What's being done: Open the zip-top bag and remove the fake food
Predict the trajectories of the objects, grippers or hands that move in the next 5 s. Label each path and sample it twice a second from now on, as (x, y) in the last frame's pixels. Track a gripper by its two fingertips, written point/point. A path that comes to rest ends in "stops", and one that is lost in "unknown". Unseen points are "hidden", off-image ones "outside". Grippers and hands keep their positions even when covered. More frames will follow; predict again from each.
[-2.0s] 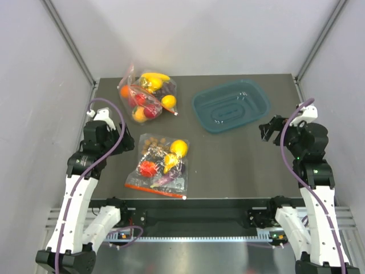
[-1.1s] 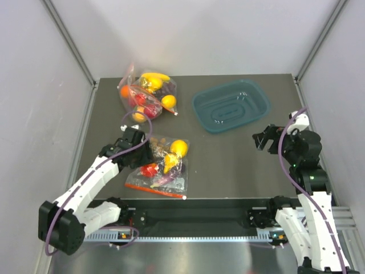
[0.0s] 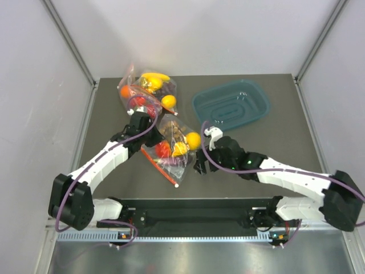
clear zip-top bag with orange zipper: (171, 150) (172, 150) (171, 151) (171, 150) (171, 150) (171, 147) (174, 135) (180, 135) (181, 137) (182, 138) (185, 141)
bunch of small tan fake longans: (173, 130) (173, 131) (172, 132) (172, 131) (173, 131) (173, 129) (172, 124) (175, 129) (177, 132) (179, 136) (182, 141)
robot's left gripper: (164, 138)/(164, 138) (165, 140)/(165, 140) (163, 144)/(163, 144) (163, 143)/(163, 143) (163, 144)/(163, 144) (151, 135)/(167, 137) (159, 128)/(172, 138) (165, 127)/(176, 139) (168, 129)/(178, 142) (174, 133)/(178, 138) (175, 138)/(175, 138)
robot's right gripper: (194, 166)/(209, 158) (173, 172)/(186, 165) (172, 175)/(184, 170) (171, 179)/(182, 174) (177, 175)/(177, 175) (184, 165)/(184, 165) (181, 143)/(181, 143) (180, 136)/(180, 136) (179, 133)/(179, 133) (179, 135)/(179, 135) (178, 129)/(181, 130)

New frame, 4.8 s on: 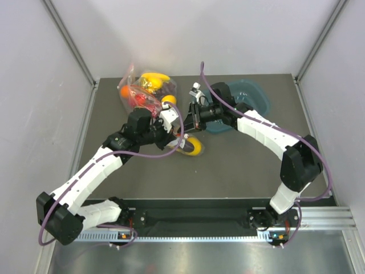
clear zip-top bag with orange zipper: (182, 139) (191, 146) (198, 153) (196, 152) (194, 151) (193, 150) (190, 152) (187, 154) (185, 154) stops
bunch of small tan fake longans: (180, 138) (188, 148) (195, 158) (193, 157) (191, 157) (190, 157) (187, 161) (185, 163) (183, 164) stops
robot's left gripper: (176, 137)/(176, 137) (182, 133)/(182, 133) (193, 134)/(193, 134) (194, 135)/(194, 135) (189, 134)/(189, 134) (187, 132)/(191, 136) (187, 120)/(193, 127) (187, 116)/(193, 123) (186, 116)/(192, 126) (187, 119)/(192, 128) (189, 123)/(192, 128)
robot's right gripper: (178, 132)/(178, 132) (196, 113)/(202, 115) (204, 129)/(211, 125) (189, 142)/(194, 138) (192, 139)/(195, 137) (192, 135)/(192, 135) (191, 136)/(191, 136) (188, 138)/(188, 138) (186, 138)/(186, 138) stops

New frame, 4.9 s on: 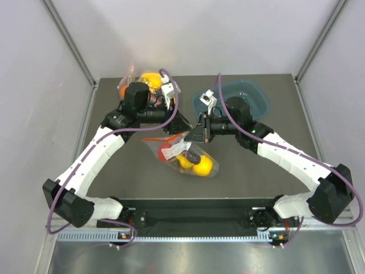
clear zip-top bag with orange zipper: (182, 154) (184, 154) (188, 156) (196, 156) (197, 158) (194, 157) (188, 157) (188, 155) (192, 151) (201, 148) (210, 148)
bunch of small tan fake longans: (181, 164) (182, 164) (187, 166) (196, 165) (196, 165) (193, 166) (188, 168) (190, 168) (195, 166) (201, 166) (206, 167)
robot's left gripper: (189, 122)/(192, 128) (191, 127)/(191, 128) (190, 131)/(190, 132) (189, 132)/(189, 132) (188, 136)/(188, 136) (188, 133)/(188, 133) (188, 132)/(188, 133) (186, 134)/(186, 134) (183, 136)/(183, 137) (182, 143)/(182, 143) (180, 150)/(180, 150)
robot's right gripper: (184, 139)/(184, 139) (184, 139)/(184, 139) (187, 140)/(187, 140) (191, 138)/(191, 138) (192, 139)/(197, 136) (188, 141)/(193, 136) (186, 139)/(186, 139) (191, 136)/(191, 136) (203, 124)/(203, 124) (221, 123)/(221, 123) (232, 126)/(232, 126)

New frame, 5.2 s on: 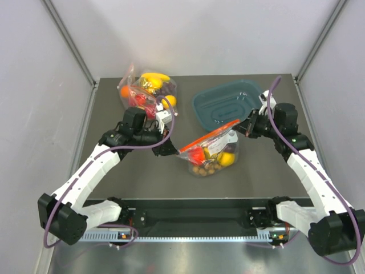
bunch of small tan fake longans: (206, 168) (208, 168) (209, 168) (210, 168) (211, 169) (211, 170) (212, 170) (213, 171) stops
robot's left gripper: (178, 152)/(178, 152) (181, 150)/(181, 151) (187, 148)/(187, 149) (188, 152)/(188, 153) (188, 152)/(188, 152) (188, 153)/(188, 154) (191, 159)/(191, 159) (186, 146)/(200, 161) (199, 138)/(213, 151) (202, 136)/(213, 145) (206, 142)/(206, 142)
robot's right gripper: (234, 127)/(234, 127) (235, 127)/(243, 129) (219, 126)/(229, 129) (221, 127)/(231, 132) (225, 130)/(235, 135) (221, 131)/(231, 136) (221, 132)/(222, 133) (222, 135)/(222, 135) (222, 137)/(222, 137) (221, 139)/(221, 139) (221, 142)/(221, 142)

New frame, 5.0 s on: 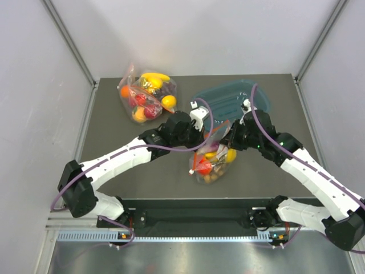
clear zip-top bag with orange zipper: (213, 154) (196, 154) (195, 156) (191, 157) (190, 158) stops
bunch of small tan fake longans: (213, 173) (193, 170) (192, 171) stops
robot's left gripper: (205, 142)/(205, 142) (182, 141)/(182, 142) (183, 149)/(183, 150) (186, 148)/(186, 148) (185, 147)/(185, 147) (183, 148)/(183, 148) (184, 150)/(184, 150) (187, 150)/(187, 150) stops
robot's right gripper: (221, 142)/(221, 142) (220, 142)/(220, 142) (219, 142)/(223, 143) (197, 122)/(209, 119) (188, 145)/(197, 142) (195, 154)/(205, 152) (190, 149)/(200, 147) (185, 144)/(194, 141) (188, 146)/(198, 143) (192, 143)/(203, 140) (192, 147)/(202, 145)

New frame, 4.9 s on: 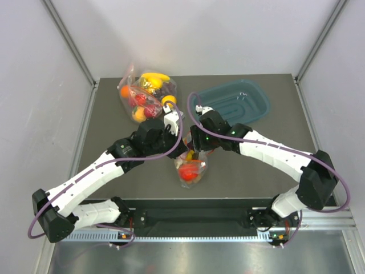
clear zip-top bag with orange zipper: (191, 160) (190, 159) (190, 157) (191, 151) (189, 151) (190, 150) (187, 151) (187, 149) stops
bunch of small tan fake longans: (192, 173) (192, 173) (192, 170) (194, 155) (192, 144) (193, 134) (196, 120) (219, 99) (216, 104) (217, 112) (215, 115)
robot's left gripper: (187, 149)/(187, 149) (187, 149)/(187, 149) (185, 147)/(185, 147) (183, 144)/(183, 144) (185, 142)/(185, 142) (181, 141)/(181, 141) (177, 142)/(177, 142) stops
robot's right gripper: (193, 147)/(203, 145) (192, 146)/(196, 145) (195, 145)/(195, 145) (197, 135)/(197, 135) (198, 122)/(198, 122) (201, 111)/(201, 111) (212, 98)/(212, 98) (240, 78)/(240, 78) (230, 83)/(230, 83) (223, 85)/(237, 86) (207, 90)/(221, 88)

